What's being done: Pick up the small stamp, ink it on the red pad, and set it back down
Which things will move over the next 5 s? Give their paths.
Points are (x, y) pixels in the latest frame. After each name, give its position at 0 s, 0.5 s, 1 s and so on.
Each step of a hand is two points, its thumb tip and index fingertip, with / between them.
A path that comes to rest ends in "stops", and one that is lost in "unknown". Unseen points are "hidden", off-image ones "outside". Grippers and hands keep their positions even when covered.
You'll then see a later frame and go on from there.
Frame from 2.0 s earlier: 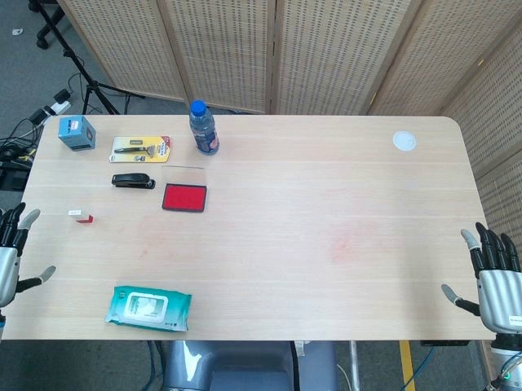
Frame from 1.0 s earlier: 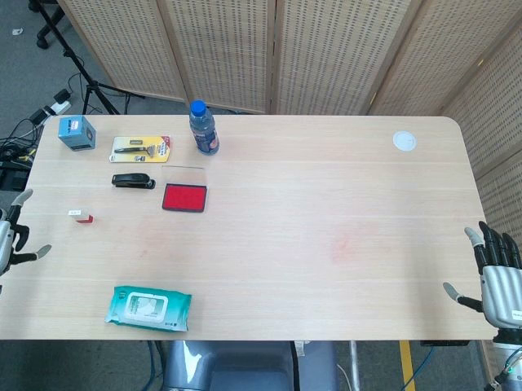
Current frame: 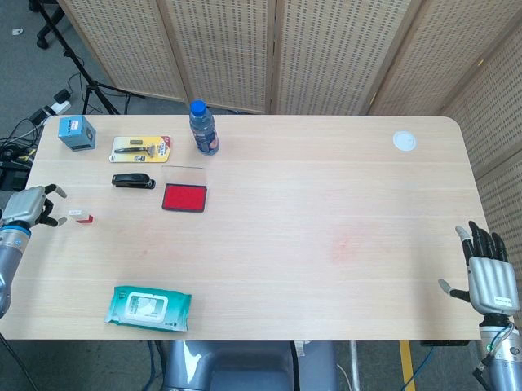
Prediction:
small white and red stamp: (81, 217) (81, 217) (81, 215) (83, 208) (119, 200) (153, 191) (168, 194) (176, 193) stops
left robot hand: (65, 219)/(65, 196) (76, 218)/(77, 200) (76, 217)/(76, 207) (76, 211)/(76, 204) (111, 202)/(112, 194) (149, 194)/(153, 186) (163, 197)/(167, 187) (171, 195)/(175, 186) (173, 200)/(177, 190) stops
right robot hand: (440, 280)/(457, 227) (440, 280)/(456, 227) (441, 280)/(457, 227) (440, 279)/(456, 227) (441, 279)/(458, 227) (444, 279)/(462, 227) (446, 277)/(465, 225) (448, 276)/(467, 225) stops

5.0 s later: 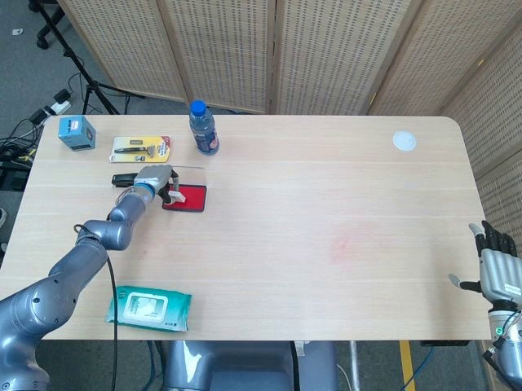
small white and red stamp: (177, 196) (177, 196) (177, 196) (176, 195) (169, 190) (140, 195) (113, 213) (113, 222) stops
left robot hand: (173, 200)/(177, 191) (174, 200)/(178, 190) (174, 200)/(178, 190) (173, 198)/(177, 189) (165, 194)/(169, 184) (135, 197)/(138, 188) (108, 216)/(111, 206) (108, 224)/(110, 215) (110, 225)/(114, 215) (110, 224)/(116, 206) (98, 226)/(106, 186)
right robot hand: (449, 275)/(470, 225) (449, 275)/(469, 225) (449, 275)/(470, 224) (449, 275)/(471, 224) (448, 276)/(468, 224) (446, 277)/(465, 225) (442, 278)/(460, 225) stops

